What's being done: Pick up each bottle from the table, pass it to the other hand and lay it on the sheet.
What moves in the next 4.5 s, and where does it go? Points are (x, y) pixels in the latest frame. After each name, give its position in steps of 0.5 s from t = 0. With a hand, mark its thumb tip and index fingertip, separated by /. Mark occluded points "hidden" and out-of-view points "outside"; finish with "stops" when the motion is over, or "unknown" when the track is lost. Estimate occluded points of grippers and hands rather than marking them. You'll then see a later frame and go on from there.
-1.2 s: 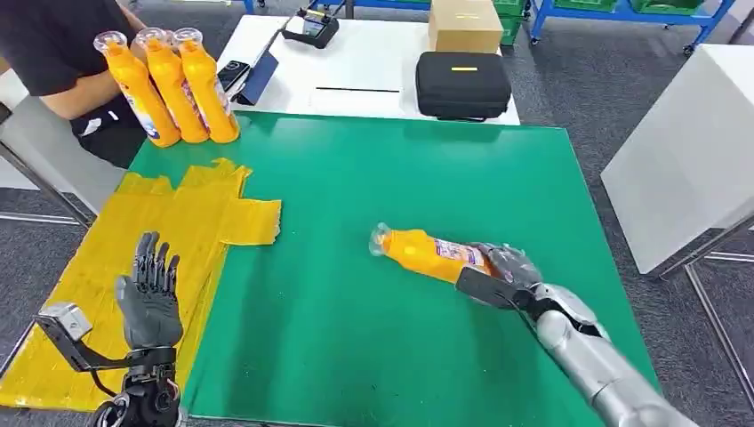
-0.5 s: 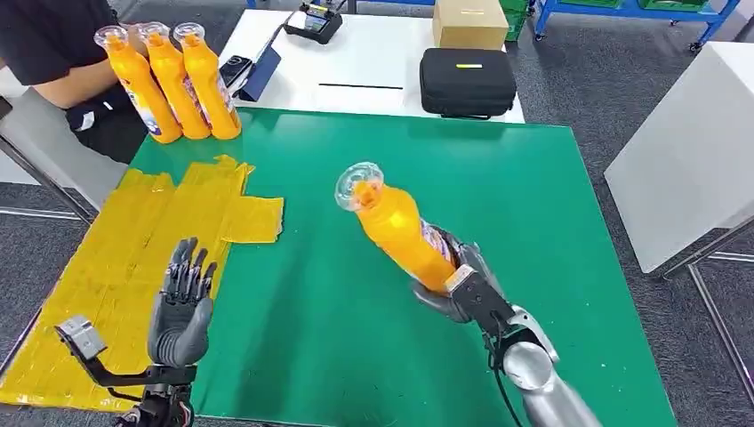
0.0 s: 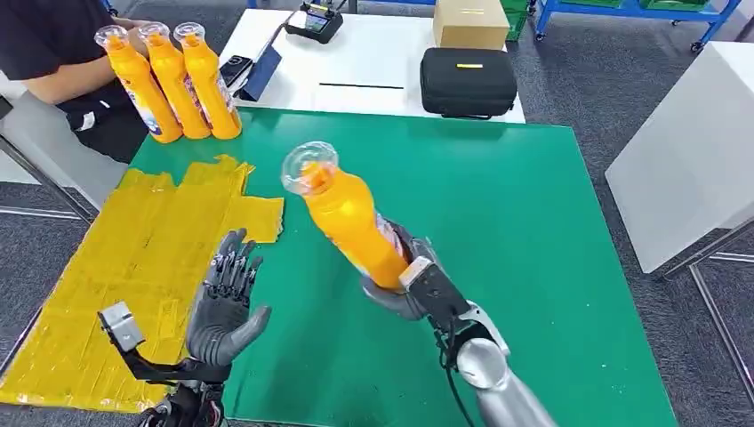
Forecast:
orange juice bottle: (353, 224) (266, 257) (254, 271) (239, 287) (234, 287) (193, 274) (172, 278) (168, 296) (184, 293) (196, 266)
left robot hand: (266, 309)/(260, 258) (286, 295)/(271, 242) (284, 297)/(279, 240) (276, 309)/(276, 257) (273, 309)/(262, 264) (231, 278)/(186, 267) (179, 307)/(153, 262) (198, 309)/(181, 262) (207, 302)/(209, 261) (215, 282)/(209, 227)
right robot hand: (364, 283)/(384, 221) (303, 315)/(313, 247) (288, 340)/(294, 270) (280, 357)/(271, 278) (278, 359)/(270, 283) (278, 381)/(286, 285) (320, 349)/(319, 271) (343, 329)/(322, 265) (338, 324)/(315, 261) (329, 325)/(305, 262)

